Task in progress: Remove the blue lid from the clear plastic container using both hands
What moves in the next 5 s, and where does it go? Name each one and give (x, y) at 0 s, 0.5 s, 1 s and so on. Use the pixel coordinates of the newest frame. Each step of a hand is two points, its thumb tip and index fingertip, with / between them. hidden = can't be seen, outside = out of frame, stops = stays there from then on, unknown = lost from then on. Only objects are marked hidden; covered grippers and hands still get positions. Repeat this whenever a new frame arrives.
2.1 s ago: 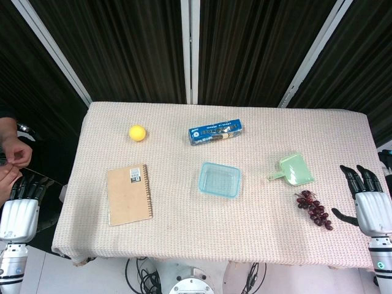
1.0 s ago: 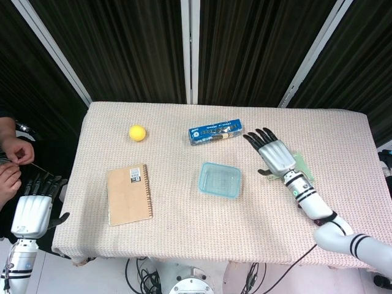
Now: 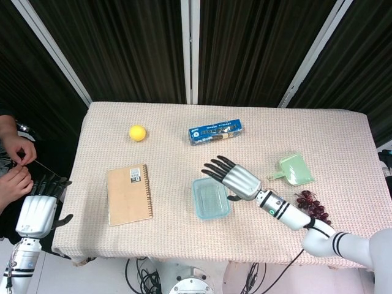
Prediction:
blue plastic lid: (211, 198) (205, 203) (202, 200) (192, 182) (190, 177) (191, 178) (192, 178) (189, 173) (190, 173) (193, 174) (196, 177)
clear plastic container: (211, 198) (205, 203) (202, 200) (192, 183) (190, 178) (191, 178) (192, 178) (189, 174) (190, 174) (193, 176) (196, 178)
left robot hand: (72, 216)/(71, 183) (71, 217)/(70, 183) (72, 217)/(70, 184) (87, 207)/(90, 174) (126, 203)/(136, 170) (176, 208)/(193, 171) (186, 197)/(196, 160) (178, 190)/(184, 154) (182, 191)/(189, 155) (188, 191)/(193, 157) (191, 194)/(196, 159)
right robot hand: (228, 197)/(202, 171) (227, 215)/(197, 192) (209, 221)/(177, 200) (190, 201)/(162, 175) (220, 189)/(200, 157) (281, 177)/(271, 138) (279, 181)/(270, 143) (277, 186)/(268, 149) (275, 191)/(265, 154) (260, 198)/(247, 168) (233, 200)/(222, 182)
human hand on the right: (19, 162)/(23, 164) (17, 162)/(21, 163) (15, 160)/(18, 162) (15, 160)/(18, 161) (15, 160)/(18, 162) (15, 159)/(17, 162) (11, 160)/(15, 162) (11, 160)/(14, 162) (11, 159)/(15, 161) (13, 159)/(18, 161) (16, 158)/(21, 160)

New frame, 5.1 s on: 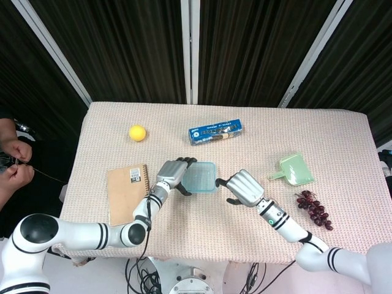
blue plastic lid: (197, 177) (198, 179) (198, 181) (198, 181) (198, 182) (198, 182) (198, 182) (197, 182) (197, 183) (199, 185) (202, 183)
clear plastic container: (197, 178) (198, 180) (198, 182) (198, 183) (198, 183) (198, 183) (198, 183) (197, 184) (197, 188) (200, 192) (196, 190)
left robot hand: (191, 194)/(197, 160) (192, 195)/(198, 162) (191, 197)/(198, 164) (191, 198)/(198, 164) (192, 198)/(198, 165) (192, 198)/(198, 165) (192, 198)/(198, 165) (190, 199)/(196, 166) (192, 202)/(198, 169) (194, 205)/(202, 171) (190, 202)/(199, 165)
right robot hand: (227, 200)/(217, 185) (214, 198)/(204, 185) (214, 198)/(203, 184) (213, 198)/(202, 186) (212, 198)/(203, 185) (212, 198)/(204, 184) (213, 196)/(204, 182) (211, 196)/(203, 181) (209, 193)/(201, 181) (207, 189)/(203, 181) (210, 186)/(209, 180)
human hand on the left: (15, 166)/(23, 165) (15, 162)/(23, 160) (17, 158)/(28, 160) (21, 154)/(28, 154) (26, 155)/(30, 155) (31, 156)/(34, 156) (35, 158)/(38, 158) (37, 160)/(40, 160) (38, 162)/(41, 161) (38, 164)/(44, 164) (39, 165)/(46, 165)
human hand on the right: (17, 158)/(21, 159) (15, 152)/(18, 155) (18, 151)/(23, 153) (20, 148)/(24, 151) (28, 148)/(37, 154) (32, 150)/(38, 154) (35, 153)/(38, 155) (36, 155)/(40, 157) (37, 157)/(42, 159) (40, 158)/(44, 159) (41, 159)/(45, 160)

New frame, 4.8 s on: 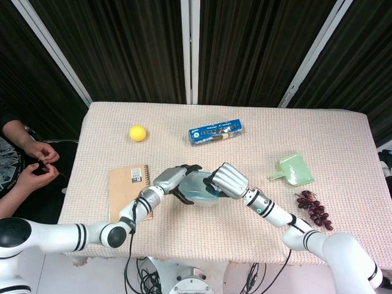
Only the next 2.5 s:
blue plastic lid: (200, 186) (205, 179) (241, 157) (254, 164) (255, 167) (255, 168)
clear plastic container: (198, 190) (194, 189) (162, 170) (162, 178) (158, 180) (157, 180)
left robot hand: (194, 203)/(202, 168) (185, 200)/(194, 162) (155, 183)/(159, 143) (156, 194)/(162, 154) (131, 188)/(131, 146) (74, 193)/(67, 153)
right robot hand: (207, 189)/(205, 181) (216, 183)/(214, 178) (247, 166)/(246, 159) (260, 175)/(249, 144) (293, 175)/(292, 135) (317, 193)/(323, 151)
human hand on the left: (38, 165)/(47, 165) (40, 165)/(43, 164) (39, 167)/(42, 168) (34, 168)/(39, 170) (37, 232)/(43, 238) (49, 243)/(58, 252)
human hand on the right: (42, 158)/(46, 160) (40, 160)/(45, 161) (37, 164)/(43, 166) (37, 165)/(43, 168) (78, 121)/(88, 110) (83, 107)/(86, 98)

